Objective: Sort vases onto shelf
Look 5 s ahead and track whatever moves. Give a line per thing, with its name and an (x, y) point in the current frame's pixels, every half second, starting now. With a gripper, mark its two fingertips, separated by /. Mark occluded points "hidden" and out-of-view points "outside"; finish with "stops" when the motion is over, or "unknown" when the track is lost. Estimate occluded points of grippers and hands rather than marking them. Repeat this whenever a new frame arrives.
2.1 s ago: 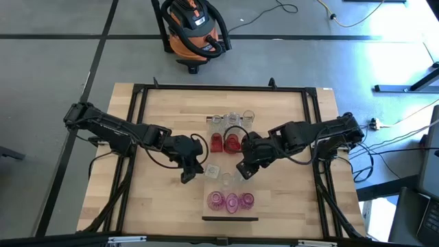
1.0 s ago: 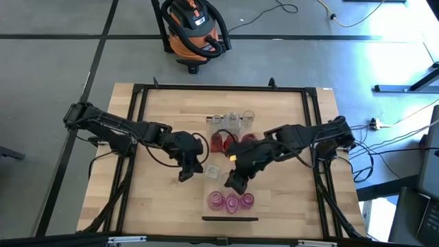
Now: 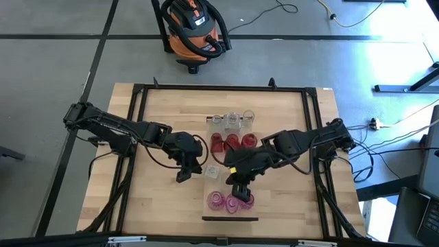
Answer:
robot's right gripper: (227, 181)/(227, 181) (227, 178)/(227, 178) (227, 173)/(227, 173) (227, 173)/(227, 173) (227, 175)/(228, 172) (227, 173)/(228, 170) (228, 171)/(229, 167) (230, 167)/(231, 163) (231, 164)/(232, 161) (231, 163)/(232, 160) (236, 157)/(237, 154)

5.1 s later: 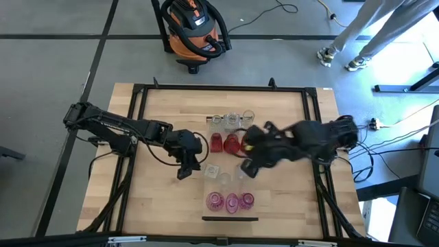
smooth clear glass vase: (224, 181) (224, 181) (224, 181) (224, 181) (224, 181) (226, 180) (229, 176) (228, 172) stops
robot's left gripper: (201, 167)/(201, 169) (207, 168)/(207, 169) (213, 173)/(213, 173) (213, 183)/(213, 183) (214, 186)/(214, 186) (222, 187)/(222, 187) (226, 179)/(226, 179) (226, 171)/(226, 171) (225, 172)/(225, 172) (207, 138)/(207, 138) (194, 161)/(194, 161)
robot's right gripper: (240, 153)/(242, 150) (252, 152)/(254, 149) (242, 174)/(243, 172) (230, 189)/(230, 189) (228, 183)/(228, 183) (238, 170)/(238, 170) (242, 167)/(242, 167) (247, 161)/(247, 161) (248, 158)/(248, 158) (279, 117)/(279, 117) (300, 117)/(300, 117)

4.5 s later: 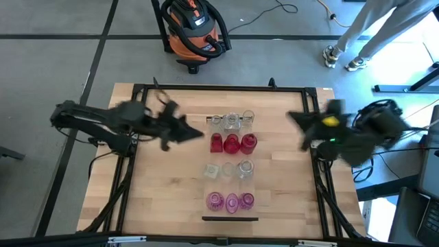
robot's left gripper: (207, 138)/(207, 138) (194, 161)/(194, 161) (200, 178)/(200, 178) (203, 174)/(203, 174) (204, 174)/(204, 174) (205, 175)/(205, 175) (192, 132)/(192, 132) (180, 118)/(180, 118) (178, 118)/(178, 118) (181, 129)/(181, 129) (180, 133)/(180, 133)
robot's right gripper: (279, 117)/(279, 117) (300, 117)/(300, 117) (304, 109)/(304, 109) (304, 110)/(304, 110) (304, 110)/(304, 110) (303, 110)/(303, 110) (300, 119)/(300, 119) (297, 121)/(297, 121) (299, 116)/(299, 116) (302, 114)/(302, 114) (298, 118)/(298, 118)

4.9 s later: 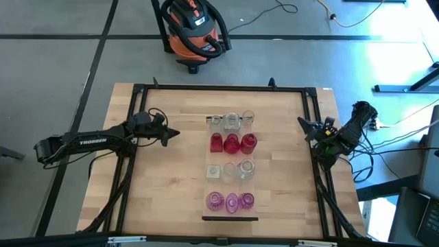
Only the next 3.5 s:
robot's right gripper: (299, 118)/(299, 118) (291, 133)/(291, 133) (283, 141)/(283, 141) (273, 137)/(273, 137) (274, 129)/(275, 129) stops

